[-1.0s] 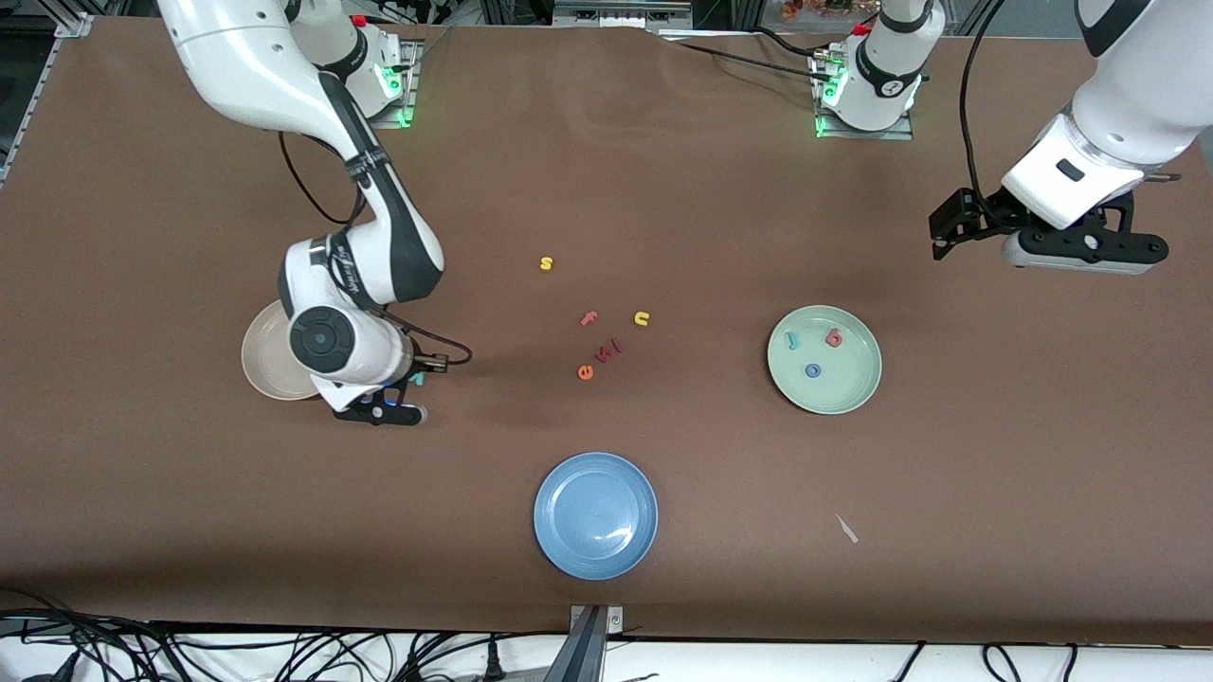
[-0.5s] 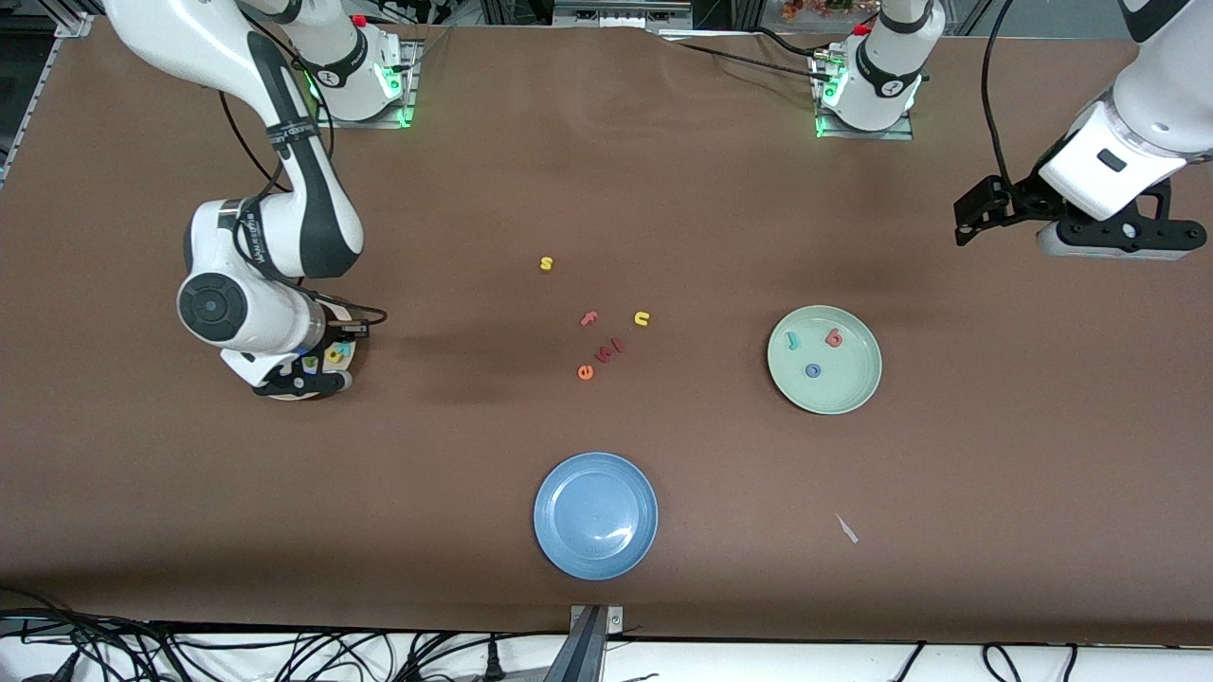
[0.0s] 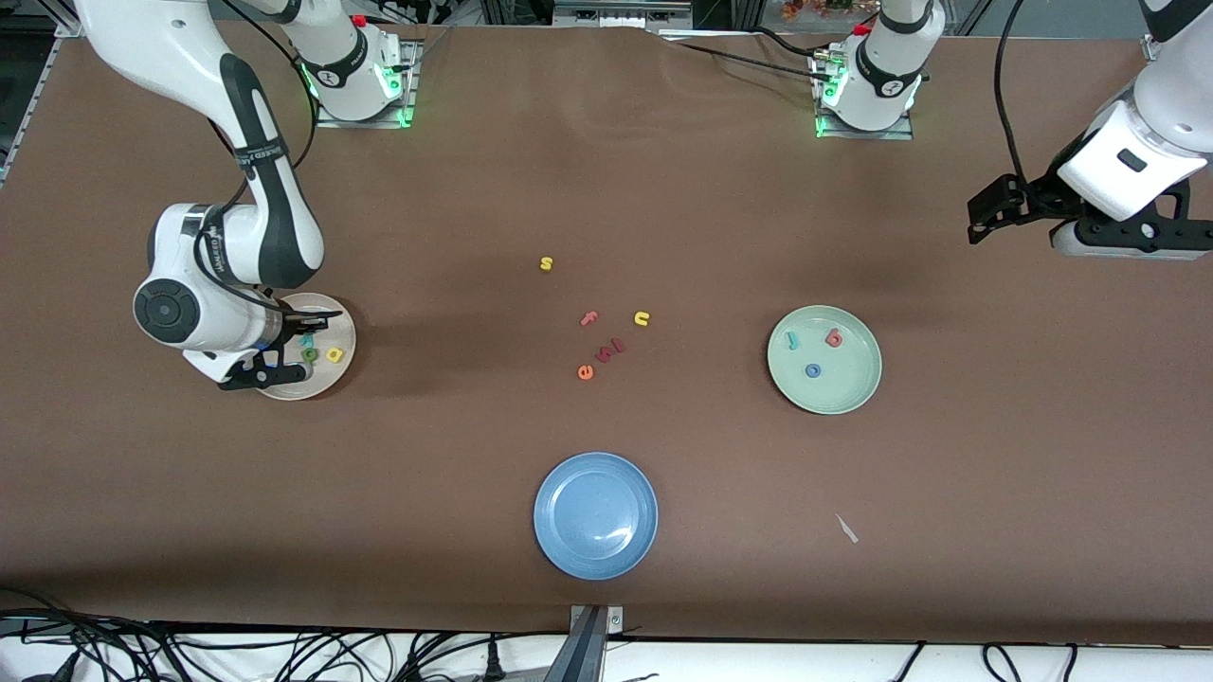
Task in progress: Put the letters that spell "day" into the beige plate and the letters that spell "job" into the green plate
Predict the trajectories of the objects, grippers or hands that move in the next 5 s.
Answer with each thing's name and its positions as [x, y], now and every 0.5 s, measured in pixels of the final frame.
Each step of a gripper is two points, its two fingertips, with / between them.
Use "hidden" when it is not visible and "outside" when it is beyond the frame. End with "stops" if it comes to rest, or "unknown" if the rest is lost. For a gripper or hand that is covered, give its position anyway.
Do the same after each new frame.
robot's left gripper: [971, 237]/[1046, 240] [1004, 239]/[1080, 243] [1001, 243]/[1077, 250] [1003, 244]/[1079, 250] [999, 243]/[1076, 249] [996, 238]/[1073, 244] [989, 236]/[1066, 244] stops
robot's right gripper: [307, 329]/[312, 328] [287, 323]/[320, 319] [284, 319]/[342, 306] [278, 302]/[339, 286] [293, 288]/[356, 274] [201, 269]/[273, 262] [161, 250]/[235, 246] [136, 242]/[209, 242] [115, 232]/[184, 235] [95, 239]/[171, 235] [92, 248]/[169, 243]

